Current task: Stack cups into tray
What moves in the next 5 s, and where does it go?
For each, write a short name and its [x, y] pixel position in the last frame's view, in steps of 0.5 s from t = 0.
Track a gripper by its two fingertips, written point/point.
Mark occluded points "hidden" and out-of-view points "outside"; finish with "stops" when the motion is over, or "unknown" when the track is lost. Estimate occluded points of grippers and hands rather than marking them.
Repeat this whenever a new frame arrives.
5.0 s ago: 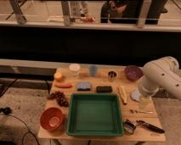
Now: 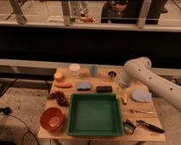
robot's right gripper: [117, 96]/[114, 78] [113, 92]/[110, 76] [110, 91]/[107, 74] [108, 89]/[104, 73] [106, 88]/[102, 72] [105, 87]/[101, 71] [104, 86]/[101, 72] [104, 86]/[101, 72] [105, 87]/[102, 73] [105, 86]/[102, 72] [102, 83]/[97, 68]

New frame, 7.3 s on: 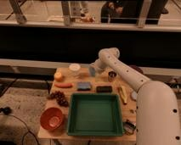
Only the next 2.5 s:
robot's right gripper: [95, 80]/[89, 66] [96, 80]/[91, 65] [99, 79]/[94, 65] [102, 79]/[98, 65] [107, 80]/[103, 66] [110, 81]/[107, 67]

